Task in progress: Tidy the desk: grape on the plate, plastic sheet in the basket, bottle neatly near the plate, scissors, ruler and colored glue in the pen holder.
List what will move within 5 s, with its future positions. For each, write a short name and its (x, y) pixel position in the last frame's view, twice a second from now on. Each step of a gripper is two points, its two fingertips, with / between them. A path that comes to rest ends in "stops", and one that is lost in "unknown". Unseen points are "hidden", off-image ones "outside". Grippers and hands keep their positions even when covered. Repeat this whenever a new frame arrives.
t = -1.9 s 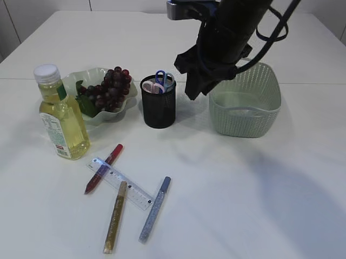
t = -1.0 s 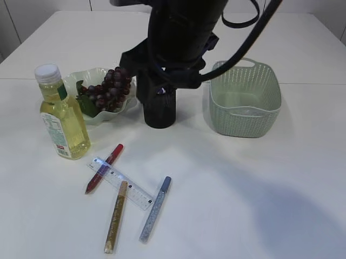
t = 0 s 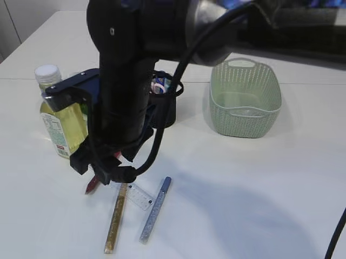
clear plastic ruler: (121, 183) (121, 183) (121, 183) (121, 183) (121, 183) (121, 183) (120, 183) (115, 177) (111, 169) (112, 169) (119, 166)
robot's right gripper: (103, 178)/(125, 158) (85, 169)/(110, 148) (99, 170)/(121, 151) (102, 180)/(123, 161) (102, 188)/(123, 169) (101, 192)/(123, 172) (104, 188)/(119, 174) (105, 185)/(117, 175) (98, 169)/(109, 159) (99, 169)/(110, 159) (104, 167)/(116, 157)

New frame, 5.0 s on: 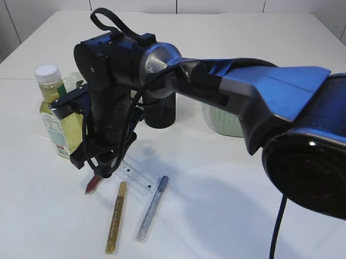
clear plastic ruler: (119, 166) (138, 167) (152, 162) (144, 123) (143, 73) (141, 26) (148, 34) (154, 41) (155, 44) (156, 56) (157, 57)
robot's right gripper: (104, 167)/(116, 157) (122, 170)/(134, 159) (137, 171)/(149, 158) (129, 112)/(142, 101) (137, 14)/(152, 7) (134, 16)/(148, 11) (139, 32)/(152, 28) (147, 40)/(160, 36) (148, 39)/(161, 36) (150, 55)/(162, 52) (150, 55)/(162, 52)

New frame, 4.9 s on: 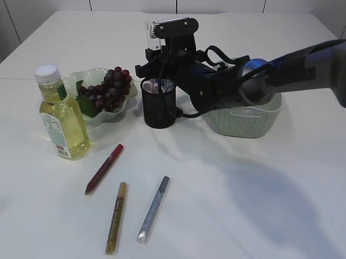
clear plastic ruler: (157, 57) (157, 58) (158, 68) (158, 78) (158, 89) stops
robot's left gripper: outside outside outside outside outside outside (28, 141)/(42, 147) (85, 142)/(96, 147) (96, 153)/(106, 159) (93, 146)/(104, 151) (104, 152)/(113, 156)
robot's right gripper: (150, 55)/(162, 52) (150, 56)/(164, 53) (147, 55)/(164, 51) (146, 46)/(164, 42) (161, 61)/(181, 57) (180, 109)/(200, 104) (174, 108)/(195, 105) (174, 108)/(195, 105) (205, 95)/(224, 94) (248, 83)/(267, 83) (248, 83)/(267, 83)

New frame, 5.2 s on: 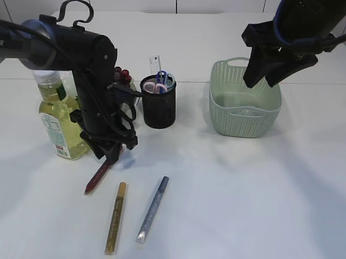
red glitter glue pen: (104, 169) (104, 169) (106, 170) (108, 172) (109, 173) (109, 175) (115, 170) (126, 147) (136, 94) (147, 48) (154, 48)
robot's left gripper: (103, 155)/(112, 160) (100, 161)/(110, 165) (104, 162)/(113, 167) (103, 167)/(112, 171) (107, 168)/(116, 172) (111, 171)/(113, 172) (115, 168)/(117, 169) (128, 144)/(130, 145) (136, 105)/(138, 106) (151, 30)/(153, 30) (158, 41)/(160, 41)

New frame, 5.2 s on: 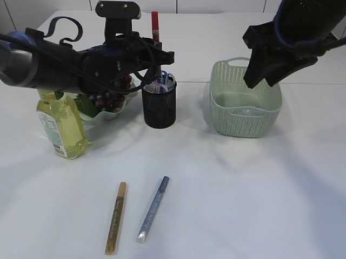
red glitter glue pen: (156, 48) (157, 54) (157, 60) (160, 87) (162, 101) stops
robot's left gripper: (158, 47)/(160, 47) (157, 48)/(160, 48) (156, 52)/(163, 52) (153, 55)/(165, 56) (131, 57)/(145, 58) (84, 130)/(101, 131) (91, 178)/(109, 179) (101, 201)/(118, 200) (111, 202)/(128, 201) (109, 209)/(125, 208) (108, 212)/(124, 212)
robot's right gripper: (249, 84)/(267, 82) (249, 84)/(267, 82) (248, 84)/(266, 82) (248, 84)/(266, 82) (247, 84)/(265, 82) (248, 84)/(266, 83) (261, 72)/(281, 70) (259, 71)/(278, 70) stops

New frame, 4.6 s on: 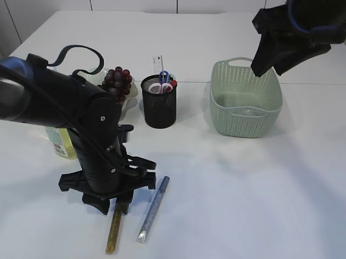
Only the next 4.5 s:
gold glitter glue pen: (116, 218) (116, 218) (114, 219) (109, 220) (113, 193) (126, 128) (138, 59) (146, 40) (151, 69) (156, 97)
robot's left gripper: (109, 209)/(125, 208) (108, 213)/(124, 212) (113, 213)/(119, 213) (107, 221)/(111, 223) (110, 198)/(114, 200) (129, 137)/(132, 138) (147, 52)/(150, 53) (149, 33)/(152, 33) (153, 43)/(157, 44) (148, 49)/(156, 50)

